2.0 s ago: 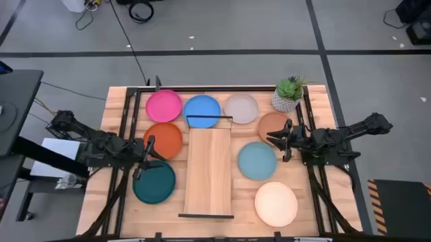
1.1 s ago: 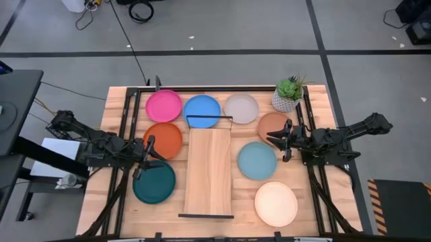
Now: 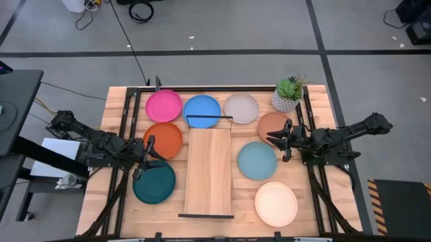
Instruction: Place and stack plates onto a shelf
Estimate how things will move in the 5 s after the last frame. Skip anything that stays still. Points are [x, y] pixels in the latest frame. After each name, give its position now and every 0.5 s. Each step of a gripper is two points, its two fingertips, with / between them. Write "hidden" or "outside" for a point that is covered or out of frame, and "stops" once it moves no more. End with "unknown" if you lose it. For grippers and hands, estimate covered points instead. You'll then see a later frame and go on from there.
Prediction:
tan plate: [275, 128] [275, 128] [275, 128] [275, 128] [275, 128] [277, 128] [264, 132] [236, 141] [213, 148] [210, 144] [209, 143]
robot's left gripper: [166, 161]/[164, 166] [161, 149]/[159, 155] stops
robot's right gripper: [266, 138]/[266, 134] [266, 137]/[267, 133] [266, 124]/[268, 121] [261, 130]/[264, 127] [257, 134]/[261, 129] [260, 137]/[263, 135] [259, 145]/[260, 145] [241, 170]/[241, 170] [221, 165]/[221, 164] [219, 161]/[218, 160] [221, 161]/[220, 156]

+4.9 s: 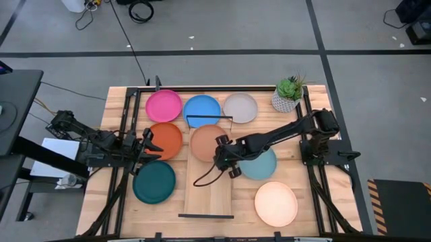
pale blue plate: [257, 161] [257, 161] [257, 161] [257, 161] [257, 160] [256, 158] [241, 151] [215, 146] [211, 142] stops
robot's right gripper: [220, 162]/[219, 157] [237, 155]/[237, 149] [248, 148]/[248, 142] [251, 170]/[251, 165] [251, 178]/[252, 172] [253, 177]/[254, 175] [246, 169]/[246, 168] [222, 164]/[222, 164] [218, 161]/[217, 159] [227, 152]/[227, 148] [232, 151]/[232, 146]

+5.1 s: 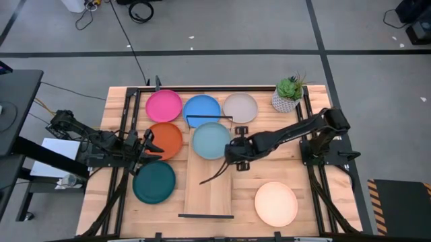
grey plate: [240, 108] [240, 108] [240, 108] [241, 108] [244, 101] [233, 102] [214, 126] [209, 144] [211, 140] stops
robot's right gripper: [235, 148]/[235, 144] [246, 135]/[246, 131] [248, 125]/[249, 117] [248, 125]/[249, 118] [249, 120]/[249, 120] [233, 112]/[233, 111] [220, 160]/[220, 160] [218, 162]/[217, 161] [218, 157]/[217, 154] [208, 151]/[208, 146] [210, 154]/[210, 149]

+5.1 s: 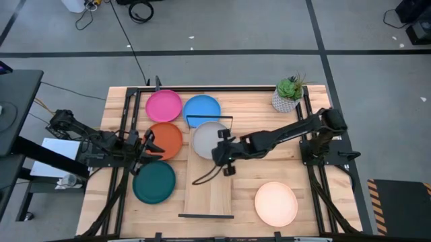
cream plate: [276, 204] [276, 204] [276, 204] [275, 202] [266, 193] [249, 175] [225, 150] [214, 138] stops
robot's left gripper: [165, 152]/[162, 158] [165, 151]/[163, 157] [164, 150]/[163, 156] [164, 150]/[163, 156] [164, 150]/[163, 156] [165, 150]/[163, 156] [165, 150]/[163, 156] [165, 150]/[163, 156] [166, 151]/[164, 157] [166, 151]/[164, 157] [166, 142]/[165, 148]
robot's right gripper: [214, 156]/[214, 151] [248, 184]/[247, 179] [263, 189]/[262, 184] [265, 188]/[265, 187] [266, 175]/[266, 175] [249, 150]/[249, 150] [238, 135]/[238, 135] [232, 129]/[233, 129] [233, 134]/[235, 133] [243, 147]/[243, 146] [239, 143]/[239, 142]

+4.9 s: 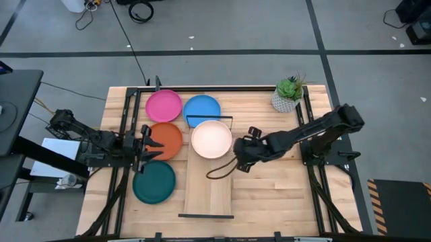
orange plate: [163, 141] [163, 141] [163, 141] [163, 140] [162, 138] [176, 148] [201, 172] [205, 184] [207, 185] [209, 186] [211, 186]
robot's left gripper: [165, 146]/[163, 152] [173, 160]/[173, 164] [178, 154]/[180, 158] [171, 153]/[175, 159] [171, 154]/[171, 155] [176, 164]/[176, 164] [188, 192]/[188, 192] [189, 201]/[188, 201] [194, 201]/[192, 204] [171, 197]/[170, 203] [161, 202]/[162, 208]
robot's right gripper: [239, 148]/[239, 147] [241, 139]/[241, 139] [234, 151]/[234, 150] [236, 158]/[236, 157] [238, 157]/[238, 157] [238, 158]/[238, 157] [251, 156]/[251, 155] stops

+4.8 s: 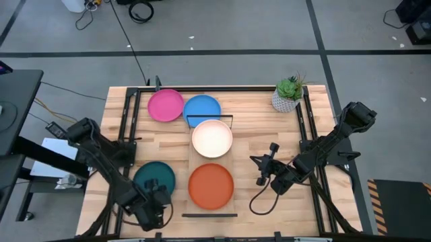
dark teal plate: [154, 184] [154, 184] [163, 184] [185, 185] [206, 186] [210, 186] stops
robot's left gripper: [163, 203]/[164, 209] [158, 201]/[160, 207] [153, 201]/[153, 202] [183, 194]/[183, 195] [192, 199]/[192, 199] [193, 199]/[191, 203] [185, 185]/[183, 190] [174, 144]/[174, 147] [171, 125]/[172, 129] [168, 118]/[171, 125] [166, 119]/[168, 125]

